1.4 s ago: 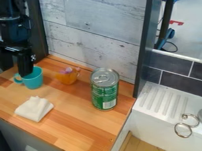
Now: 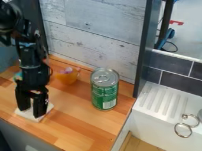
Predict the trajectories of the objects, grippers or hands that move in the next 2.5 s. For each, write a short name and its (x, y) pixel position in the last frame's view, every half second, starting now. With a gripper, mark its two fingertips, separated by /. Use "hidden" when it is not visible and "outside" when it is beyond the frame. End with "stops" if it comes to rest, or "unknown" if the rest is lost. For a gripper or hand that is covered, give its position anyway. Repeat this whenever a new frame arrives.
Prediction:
folded white cloth: (34, 109) (27, 102) (17, 97) (8, 95) (4, 98) (3, 99)
black robot gripper: (25, 109)/(39, 117) (18, 103)/(33, 111) (10, 98)/(24, 105) (2, 96)/(16, 103) (0, 98)/(7, 105) outside

